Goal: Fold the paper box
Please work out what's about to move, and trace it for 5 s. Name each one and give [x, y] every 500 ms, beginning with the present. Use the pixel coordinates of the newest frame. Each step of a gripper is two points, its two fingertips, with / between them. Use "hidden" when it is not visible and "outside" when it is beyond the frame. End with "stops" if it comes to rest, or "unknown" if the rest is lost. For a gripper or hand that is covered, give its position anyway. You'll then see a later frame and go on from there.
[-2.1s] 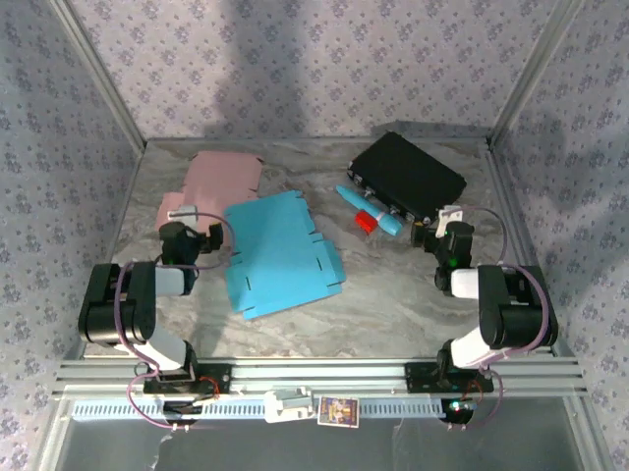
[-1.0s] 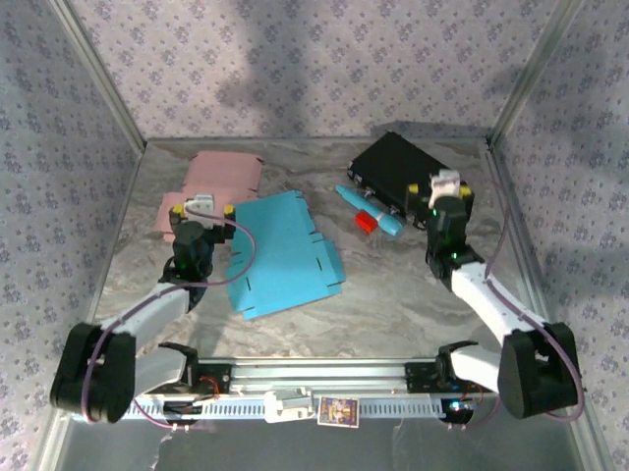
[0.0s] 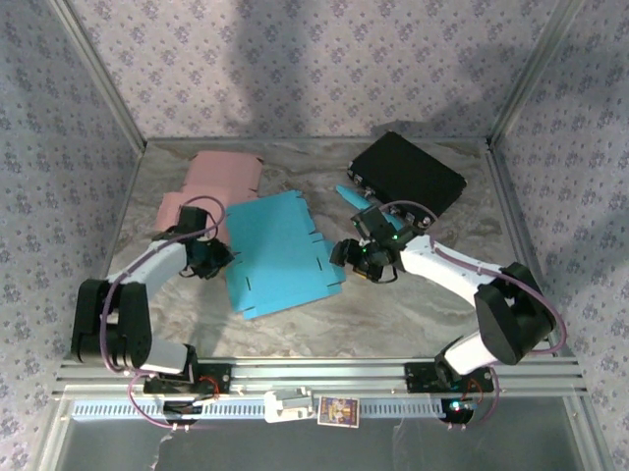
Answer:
blue paper box: [281, 255] [289, 252] [295, 248] [299, 245] [299, 246] [299, 247] [300, 245] [300, 241] [300, 214] [305, 200] [318, 204]
robot's left gripper: [224, 267]/[230, 262] [251, 271]/[255, 266] [258, 273]/[263, 267] [233, 223]/[241, 214] [239, 222]/[247, 216] [238, 231]/[246, 225] [239, 230]/[246, 225] [239, 230]/[246, 225] [232, 225]/[249, 214] [210, 170]/[229, 155] [215, 179]/[232, 166]
robot's right gripper: [335, 262]/[356, 272] [340, 276]/[360, 292] [330, 268]/[343, 282] [330, 267]/[342, 280] [333, 269]/[345, 283] [334, 268]/[345, 281] [333, 263]/[339, 272] [337, 255]/[340, 260] [335, 239]/[335, 239] [331, 167]/[331, 168] [356, 193]/[356, 194]

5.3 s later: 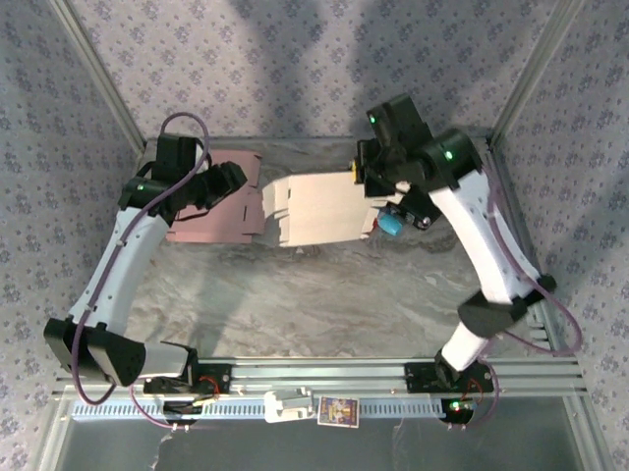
blue paper box: [326, 207] [332, 220] [332, 241] [328, 240] [327, 236] [325, 237] [322, 236] [318, 231] [313, 227] [308, 238] [303, 248]
robot's left gripper: [227, 191]/[242, 179] [222, 216]/[236, 206] [240, 209]/[254, 199] [265, 201]/[279, 186] [278, 200]/[292, 185] [288, 201]/[301, 188] [248, 204]/[256, 192] [256, 235]/[258, 227] [268, 223]/[269, 215] [272, 230]/[274, 220] [252, 263]/[261, 248]
robot's right gripper: [356, 173]/[356, 174] [349, 178]/[349, 178] [346, 199]/[346, 200] [340, 191]/[340, 192] [339, 191]/[339, 192] [338, 191]/[338, 192] [343, 194]/[343, 195] [345, 187]/[345, 188] [344, 186]/[344, 187] [343, 187]/[343, 188] [327, 197]/[328, 198]

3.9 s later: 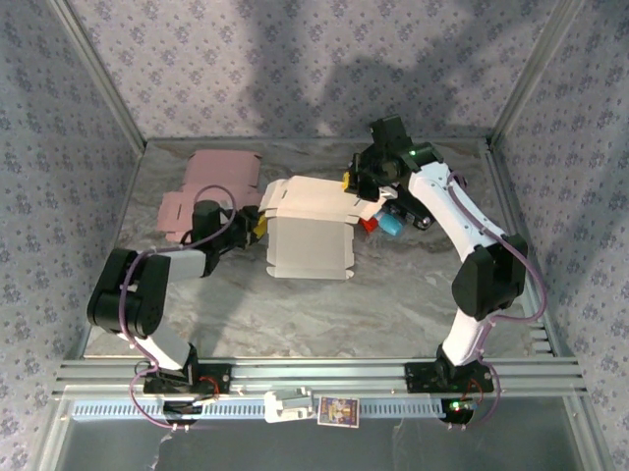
blue paper box: [314, 225] [309, 235] [304, 246] [299, 257] [306, 253] [312, 254] [316, 257] [319, 257] [320, 255] stops
robot's left gripper: [266, 223]/[267, 213] [273, 228]/[274, 218] [257, 253]/[265, 238] [246, 279]/[258, 264] [237, 292]/[247, 283] [232, 260]/[242, 258] [252, 262]/[263, 263] [259, 263]/[271, 265] [262, 261]/[273, 263] [265, 259]/[275, 260] [266, 256]/[276, 256]
robot's right gripper: [344, 186]/[344, 186] [343, 188]/[343, 188] [333, 193]/[333, 193] [317, 201]/[317, 201] [319, 198]/[320, 198] [314, 206]/[314, 207] [309, 209]/[309, 210] [305, 208]/[305, 209] stops

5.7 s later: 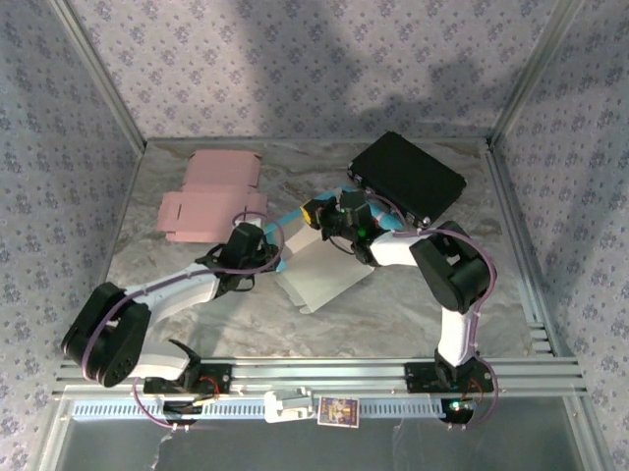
blue paper box: [317, 249] [314, 248] [313, 247] [318, 260] [323, 273] [321, 269] [321, 268] [325, 266] [324, 262] [326, 256] [327, 255]
robot's left gripper: [266, 255]/[274, 253] [267, 251]/[274, 250] [265, 249]/[273, 247] [266, 249]/[273, 248] [261, 250]/[281, 247] [253, 263]/[266, 261] [255, 266]/[263, 265] [267, 263]/[276, 263] [273, 258]/[282, 258] [276, 258]/[286, 259] [278, 260]/[288, 261]

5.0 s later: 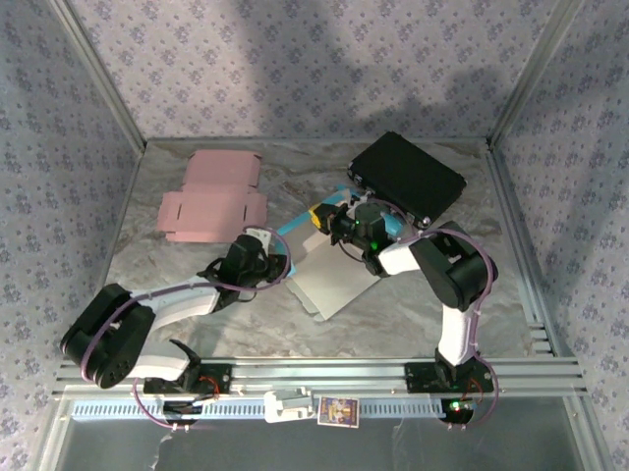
blue paper box: [327, 255] [327, 254] [327, 252] [327, 251] [327, 251] [327, 250] [326, 249] [317, 254] [308, 265] [301, 278] [296, 289]
robot's left gripper: [278, 260]/[288, 261] [278, 256]/[286, 256] [279, 254]/[282, 254] [280, 250]/[286, 249] [280, 249]/[285, 248] [279, 246]/[281, 246] [277, 245]/[278, 245] [272, 252]/[273, 252] [251, 278]/[252, 278] [245, 292]/[246, 292] [245, 295]/[246, 295]
robot's right gripper: [310, 210]/[310, 211] [311, 208]/[311, 209] [313, 207]/[313, 208] [315, 206]/[315, 206] [315, 205]/[315, 205] [316, 204]/[316, 205] [310, 207]/[313, 222] [331, 187]/[341, 206] [321, 205]/[339, 216] [313, 203]/[332, 210] [304, 225]/[322, 227]

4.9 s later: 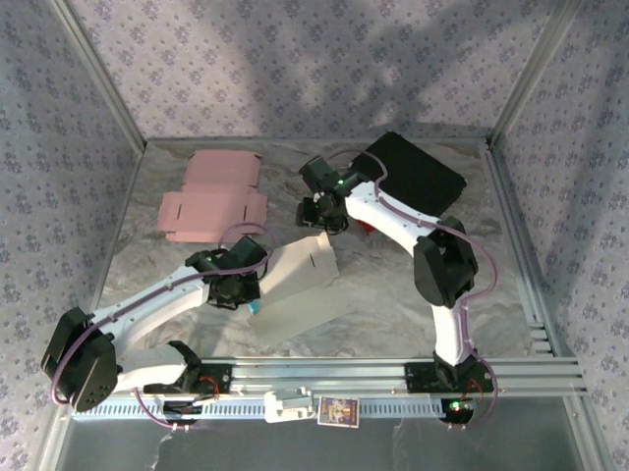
robot's right gripper: [304, 223]/[322, 226] [303, 227]/[322, 229] [298, 233]/[319, 234] [299, 229]/[319, 232] [298, 237]/[317, 239] [291, 243]/[309, 247] [290, 241]/[308, 248] [327, 270]/[345, 276] [324, 278]/[339, 282] stops

